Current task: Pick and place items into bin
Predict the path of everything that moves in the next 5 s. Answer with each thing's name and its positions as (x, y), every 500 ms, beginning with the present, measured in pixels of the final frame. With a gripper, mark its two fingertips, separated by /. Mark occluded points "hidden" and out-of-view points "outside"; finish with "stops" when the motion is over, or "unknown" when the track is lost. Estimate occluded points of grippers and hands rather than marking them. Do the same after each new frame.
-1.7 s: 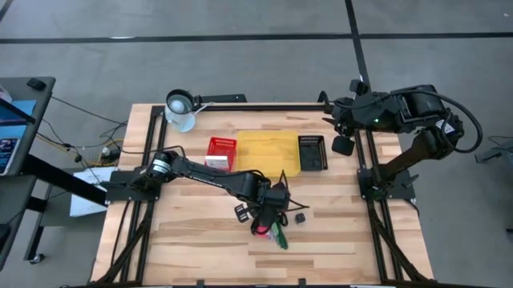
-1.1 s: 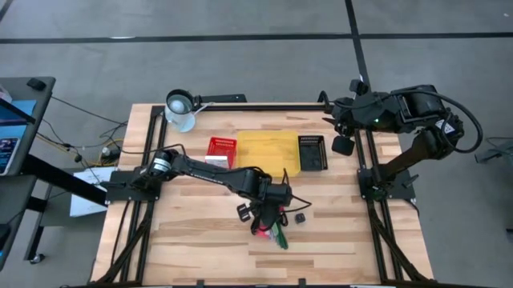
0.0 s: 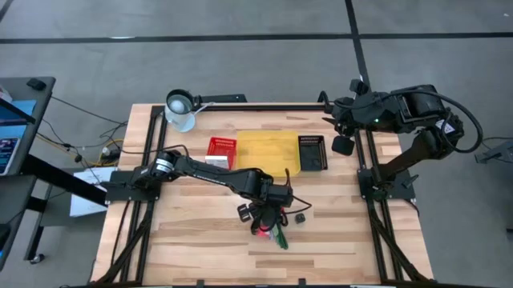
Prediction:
robot's left gripper: (275, 211)/(266, 215) (276, 210)/(266, 214) (275, 211)/(265, 215) (275, 211)/(266, 215) (275, 211)/(266, 215) (275, 212)/(266, 216) (273, 214)/(268, 216) (272, 214)/(270, 215) (271, 211)/(269, 212) (268, 206)/(266, 207) (260, 186)/(258, 187)

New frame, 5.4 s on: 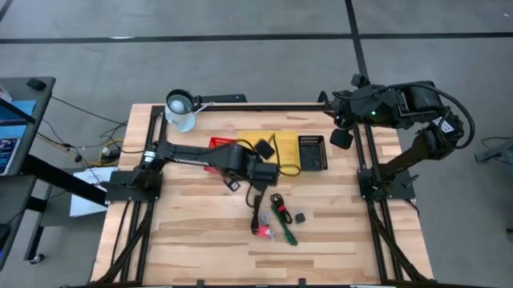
robot's left gripper: (253, 161)/(252, 163) (233, 115)/(233, 118) (222, 118)/(222, 120) (209, 135)/(209, 137) (214, 141)/(213, 143) (216, 142)/(215, 144) (216, 142)/(215, 145) (217, 141)/(215, 145) (218, 139)/(215, 146) (218, 137)/(215, 145) (224, 149)/(222, 156)

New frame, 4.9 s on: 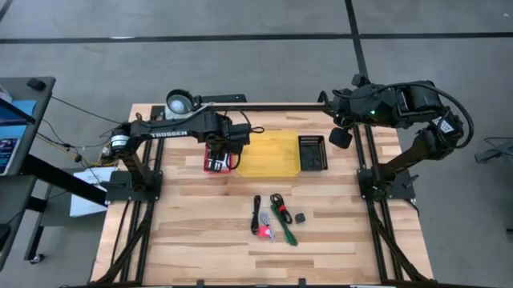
robot's left gripper: (221, 147)/(219, 154) (235, 142)/(233, 151) (218, 135)/(219, 143) (211, 149)/(211, 157) (211, 147)/(212, 155) (211, 149)/(212, 157) (211, 155)/(211, 163) (210, 159)/(210, 167) stops
robot's right gripper: (324, 111)/(326, 107) (324, 111)/(326, 107) (318, 127)/(320, 123) (308, 153)/(310, 149) (299, 181)/(301, 177) (287, 199)/(292, 191) (284, 208)/(290, 200) (282, 216)/(288, 207) (281, 216)/(287, 208) (285, 216)/(289, 210) (283, 212)/(284, 211)

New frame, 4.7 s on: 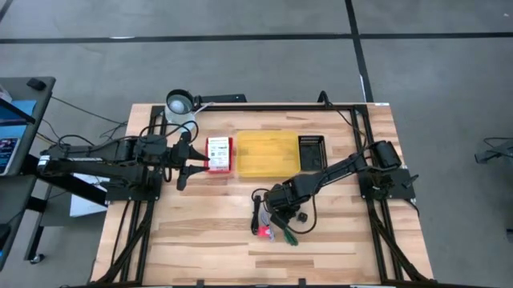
robot's left gripper: (210, 160)/(210, 168) (210, 160)/(210, 168) (210, 160)/(210, 167) (210, 160)/(210, 168) (210, 160)/(210, 168) (212, 156)/(211, 164) (229, 167)/(228, 175) (240, 190)/(236, 197) (243, 200)/(238, 205) (247, 201)/(242, 204) (259, 202)/(253, 205)
robot's right gripper: (285, 213)/(288, 210) (283, 212)/(284, 210) (282, 187)/(283, 186) (280, 154)/(282, 150) (287, 148)/(289, 143) (293, 169)/(294, 163) (295, 185)/(296, 179) (303, 178)/(304, 172) (305, 177)/(306, 170) (308, 175)/(309, 169) (313, 170)/(314, 164)

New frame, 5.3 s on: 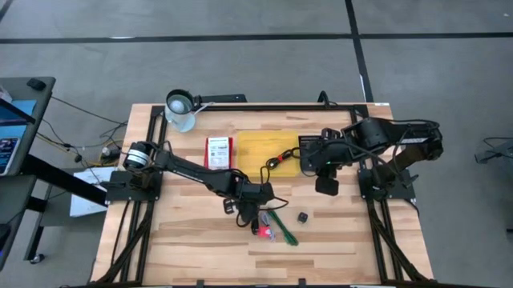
black cable bundle: (256, 215) (256, 215) (256, 215) (255, 217) (254, 220) (251, 221) (251, 214) (256, 191) (260, 154) (255, 141) (246, 148)
robot's left gripper: (260, 204)/(254, 206) (261, 201)/(255, 203) (263, 199)/(256, 200) (260, 202)/(254, 202) (256, 206)/(252, 206) (254, 205)/(252, 205) (245, 197)/(243, 198) (245, 179)/(243, 180) (245, 142)/(243, 143) (247, 132)/(246, 134) (250, 132)/(249, 137)

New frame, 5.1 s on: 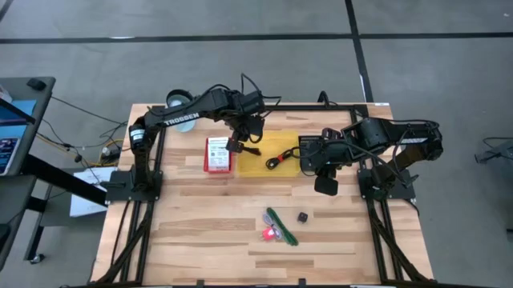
green cable bundle: (283, 227) (283, 227) (283, 227) (283, 227) (283, 227) (283, 227) (283, 228) (283, 229) (283, 222) (283, 212) (276, 169)
robot's left gripper: (250, 131)/(248, 137) (250, 131)/(248, 138) (241, 133)/(239, 139) (239, 129)/(236, 135) (224, 131)/(223, 137) (214, 142)/(214, 148) (215, 147)/(215, 153) (217, 151)/(217, 157) stops
robot's right gripper: (312, 171)/(313, 164) (312, 171)/(313, 164) (309, 179)/(310, 173) (288, 200)/(289, 193) (281, 207)/(284, 202) (271, 219)/(274, 214) (270, 213)/(272, 209) (269, 216)/(272, 211) (270, 214)/(271, 212) (268, 208)/(268, 208) (259, 156)/(259, 156)

